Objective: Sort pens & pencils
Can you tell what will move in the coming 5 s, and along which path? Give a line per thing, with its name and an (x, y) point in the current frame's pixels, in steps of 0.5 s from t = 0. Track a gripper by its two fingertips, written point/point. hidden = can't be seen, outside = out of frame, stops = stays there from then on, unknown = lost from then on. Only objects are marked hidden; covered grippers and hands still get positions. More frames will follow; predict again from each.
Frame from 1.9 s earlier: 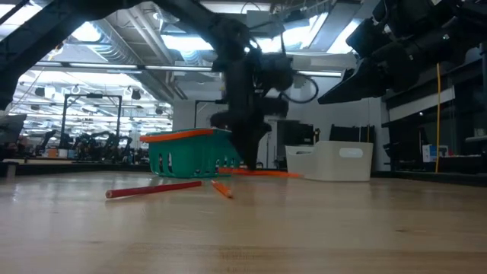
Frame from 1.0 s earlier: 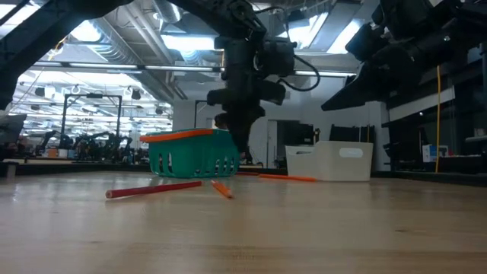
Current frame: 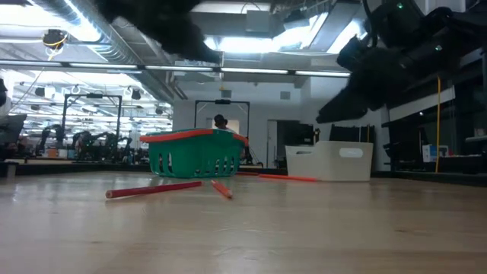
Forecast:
robot's left gripper: (219, 59)/(219, 59) (192, 66)/(192, 66) (190, 74)/(189, 74) (189, 95)/(188, 95) stops
robot's right gripper: (318, 114)/(315, 121) (277, 118)/(279, 121) (272, 144)/(276, 145) (275, 149)/(279, 149) (277, 149)/(281, 150) (271, 161)/(275, 160) (274, 169)/(278, 168) (277, 178)/(280, 176) (281, 176)/(284, 178) (283, 180)/(285, 179) (283, 186)/(284, 186)

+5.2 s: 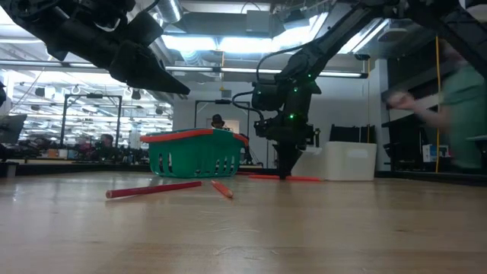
orange pencil: (285, 178) (267, 178) (262, 179) (258, 180) (257, 180) (255, 180) (253, 180) (248, 181) (242, 181) stops
robot's left gripper: (190, 92)/(189, 92) (191, 90)/(190, 90) (172, 80)/(171, 79) (155, 78)/(151, 76) (154, 77)/(151, 75) (154, 77)/(151, 75) (154, 77)/(151, 75) (153, 79)/(150, 77) (151, 82)/(148, 80) (176, 69)/(173, 66) (197, 79)/(196, 76)
robot's right gripper: (283, 188)/(283, 188) (268, 187)/(268, 187) (264, 188)/(264, 188) (261, 192)/(261, 192) (260, 195)/(260, 194) (260, 195)/(260, 194) (255, 191)/(255, 191) (240, 175)/(240, 175) (237, 171)/(237, 171) (234, 137)/(234, 137) (241, 102)/(241, 103)

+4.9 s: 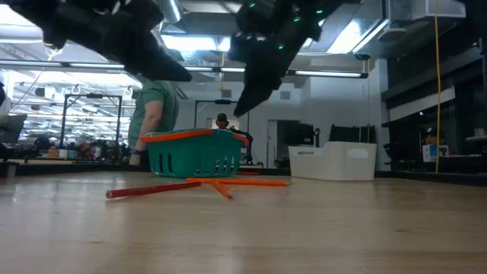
robot's left gripper: (192, 79)/(190, 76) (225, 107)/(224, 106) (234, 158)/(232, 158) (239, 164)/(236, 165) (235, 165)/(233, 166) (235, 165)/(233, 165) (233, 176)/(230, 177) (228, 187)/(225, 188) (232, 188)/(229, 189) (227, 192)/(225, 193) (227, 194)/(226, 194)
robot's right gripper: (237, 113)/(237, 114) (260, 64)/(260, 64) (285, 72)/(285, 73) stops

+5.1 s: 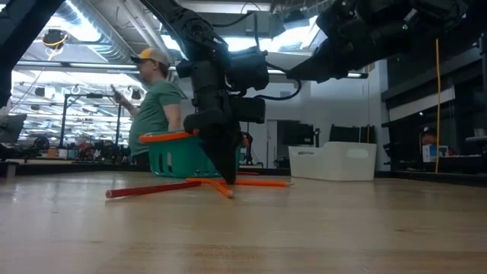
robot's left gripper: (227, 194)/(226, 194) (227, 192)/(226, 192) (223, 181)/(223, 181) (226, 149)/(226, 149) (243, 151)/(242, 151) (239, 165)/(237, 167) (236, 172)/(234, 174) (237, 181)/(235, 183) (229, 186)/(227, 187) (223, 189)/(223, 189) (222, 190)/(222, 190)

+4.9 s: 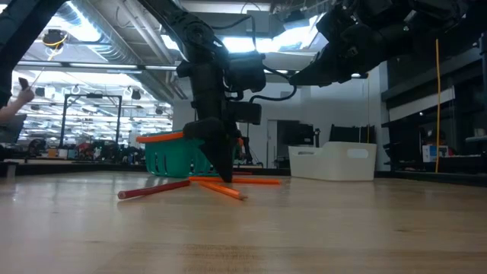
orange pencil: (237, 180) (236, 180) (231, 174) (223, 151) (221, 98) (212, 100) (203, 102) (195, 104) (194, 109) (191, 126) (190, 132)
robot's left gripper: (222, 190)/(222, 190) (224, 187)/(223, 187) (222, 175)/(222, 175) (217, 152)/(217, 152) (215, 100)/(215, 100) (205, 95)/(205, 95) (197, 102)/(197, 102) (192, 105)/(192, 105) (191, 107)/(191, 107) (187, 129)/(187, 129) (188, 128)/(188, 128)

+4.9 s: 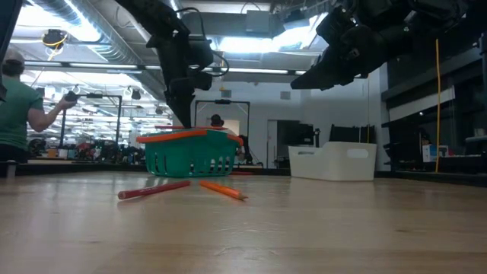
orange pencil: (190, 127) (189, 151) (189, 167) stops
robot's left gripper: (188, 128)/(188, 128) (183, 135)/(183, 134) (185, 138)/(186, 138) (184, 139)/(185, 138) (184, 139)/(185, 138) (177, 137)/(178, 136) (198, 96)/(199, 94) (173, 96)/(176, 95) (172, 68)/(174, 63) (160, 126)/(163, 124) (179, 135)/(181, 134)
robot's right gripper: (292, 85)/(291, 86) (292, 85)/(291, 86) (292, 85)/(291, 85) (292, 85)/(291, 85) (292, 85)/(291, 85) (292, 85)/(291, 85) (293, 87)/(292, 87) (298, 88)/(297, 89) (311, 72)/(309, 73) (318, 55)/(316, 57) (317, 55)/(316, 57)

